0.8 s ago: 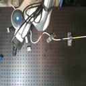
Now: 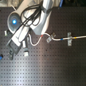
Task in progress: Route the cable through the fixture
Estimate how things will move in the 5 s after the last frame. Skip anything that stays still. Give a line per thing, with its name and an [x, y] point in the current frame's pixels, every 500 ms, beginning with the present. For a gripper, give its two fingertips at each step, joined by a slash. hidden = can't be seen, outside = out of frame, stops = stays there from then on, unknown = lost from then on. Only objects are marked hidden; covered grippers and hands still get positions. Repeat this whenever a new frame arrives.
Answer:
white cable with colored bands: [46, 34] [46, 34] [46, 34] [45, 34] [45, 33] [46, 33] [45, 32] [45, 32] [45, 32] stops
robot's right gripper: [28, 34]/[28, 33] [24, 34]/[25, 33] [23, 33]/[24, 32] [24, 34]/[24, 33] [24, 34]/[24, 34] [26, 36]/[25, 35] [25, 34]/[24, 33] [24, 34]/[24, 33] [23, 33]/[23, 33] stops

